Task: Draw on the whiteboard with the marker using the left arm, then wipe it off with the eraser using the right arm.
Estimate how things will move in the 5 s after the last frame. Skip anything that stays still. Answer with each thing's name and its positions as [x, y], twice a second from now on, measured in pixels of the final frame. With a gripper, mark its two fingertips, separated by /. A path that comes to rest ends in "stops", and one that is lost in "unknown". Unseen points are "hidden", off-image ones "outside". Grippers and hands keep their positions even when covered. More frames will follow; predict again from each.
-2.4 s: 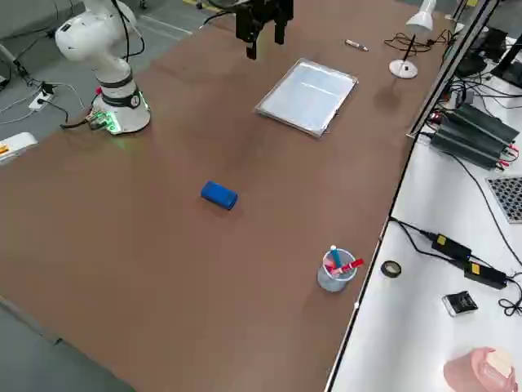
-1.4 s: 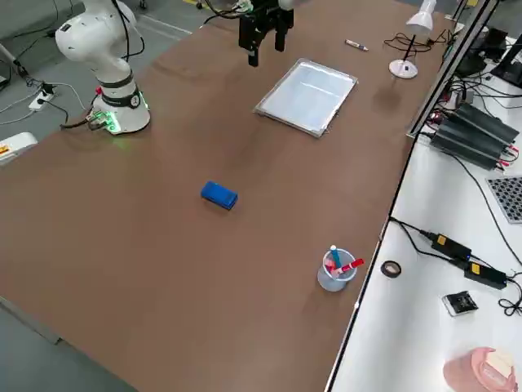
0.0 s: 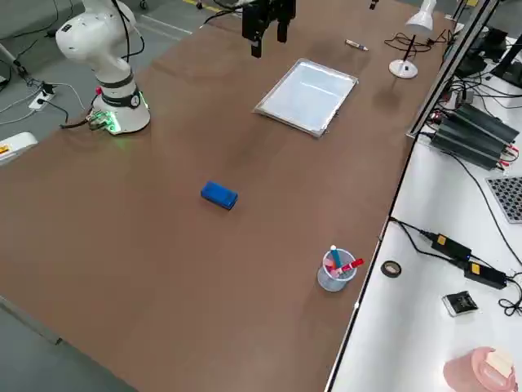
white marker: [356, 45] [356, 45] [356, 45] [356, 45] [356, 45] [357, 44] [359, 42] [352, 40] [340, 44] [326, 52] [316, 62]
robot's left gripper: [368, 7]/outside [358, 25]/[362, 19] [351, 35]/[356, 31] [349, 40]/[354, 36] [348, 43]/[352, 39] [348, 43]/[350, 41] [350, 41]/[351, 40] [345, 36]/[345, 35] [330, 40]/[329, 39] [321, 47]/[319, 46] [315, 55]/[312, 54]
robot's right gripper: [255, 56]/[278, 42] [258, 54]/[280, 40] [259, 52]/[281, 38] [261, 48]/[284, 34] [261, 47]/[284, 34] stops

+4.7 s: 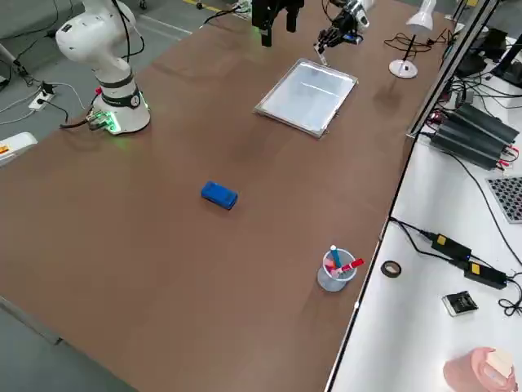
white marker: [321, 55] [313, 67] [306, 78] [305, 82] [303, 85] [304, 87] [306, 88] [308, 87] [310, 87] stops
robot's left gripper: [318, 50]/[316, 49] [311, 59]/[308, 58] [308, 70]/[304, 69] [305, 75]/[301, 74] [303, 79]/[299, 78] [306, 80]/[302, 79] [308, 80]/[305, 79] [314, 80]/[310, 79] stops

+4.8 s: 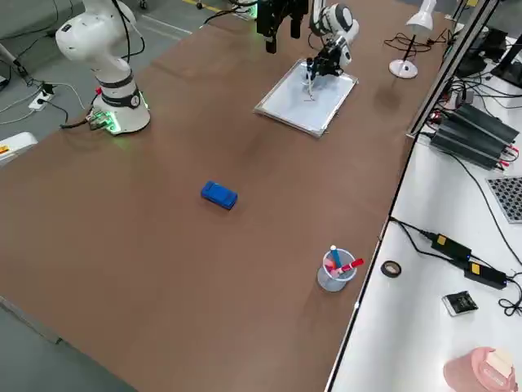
white marker: [310, 84] [315, 83] [324, 75] [337, 62] [346, 53] [351, 47] stops
robot's left gripper: [311, 77]/[308, 75] [317, 76]/[313, 75] [322, 72]/[319, 71] [333, 59]/[330, 58] [341, 47]/[340, 46] [341, 43]/[341, 41] [340, 42]/[341, 40] [342, 42]/[343, 41] [342, 44]/[343, 43] [341, 44]/[343, 42] [341, 44]/[346, 39]
robot's right gripper: [270, 52]/[292, 38] [271, 51]/[293, 37] [271, 52]/[293, 38] [271, 53]/[292, 39] [267, 60]/[288, 46] [257, 82]/[276, 67] [249, 106]/[264, 89] [248, 148]/[259, 129] [245, 186]/[253, 165] [236, 196]/[245, 176] [222, 198]/[231, 179]

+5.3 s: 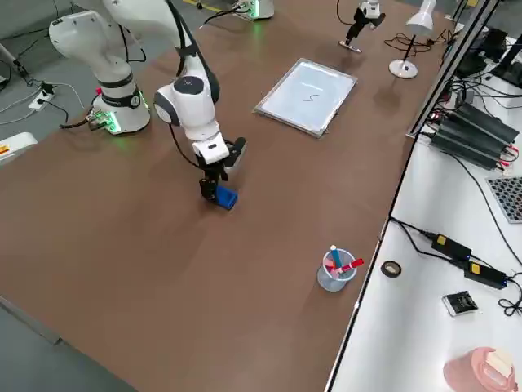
blue eraser: [219, 195] [219, 195] [219, 195] [219, 195] [219, 195] [224, 191] [239, 178] [273, 142] [297, 115] [308, 101] [313, 93]
robot's left gripper: [345, 42]/[352, 35] [362, 17]/[370, 8] outside outside outside outside outside stops
robot's right gripper: [216, 202]/[226, 183] [215, 204]/[224, 185] [215, 205]/[224, 185] [215, 206]/[225, 187] [218, 205]/[225, 192] [219, 204]/[225, 193] [238, 189]/[244, 179] [272, 151]/[279, 141] [297, 114]/[306, 105] [306, 103]/[315, 96] [308, 96]/[318, 90]

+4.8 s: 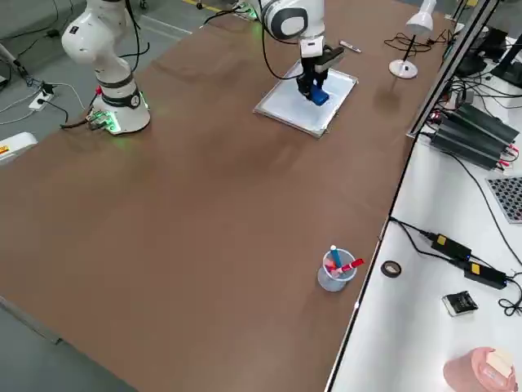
blue eraser: [315, 93] [310, 94] [306, 94] [304, 95] [302, 95] [303, 95] [310, 93] [316, 91] stops
robot's right gripper: [308, 99]/[318, 93] [307, 96]/[317, 91] [301, 99]/[310, 94] [298, 98]/[307, 92] [297, 101]/[305, 95] [299, 101]/[307, 96] [305, 100]/[313, 95] [311, 97]/[319, 91] [315, 95]/[323, 89] [314, 96]/[323, 90] [309, 91]/[318, 86]

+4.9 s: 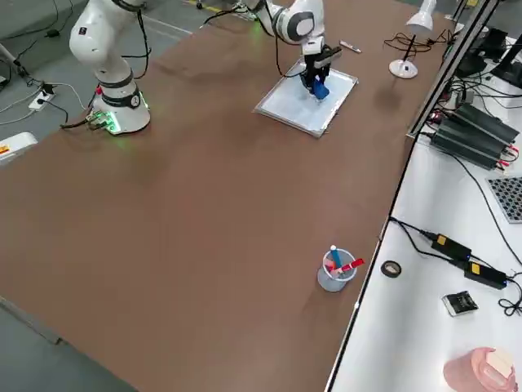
blue eraser: [316, 87] [309, 91] [301, 94] [300, 95] [304, 95] [308, 94] [312, 91] [316, 88] [321, 87] [318, 97] [305, 116]
robot's right gripper: [311, 93]/[320, 87] [296, 95]/[305, 90] [292, 101]/[300, 96] [295, 100]/[303, 95] [298, 103]/[306, 98] [305, 99]/[313, 94] [309, 97]/[317, 92] [313, 93]/[321, 88] [316, 91]/[324, 85] [322, 96]/[330, 90] [316, 106]/[322, 100]

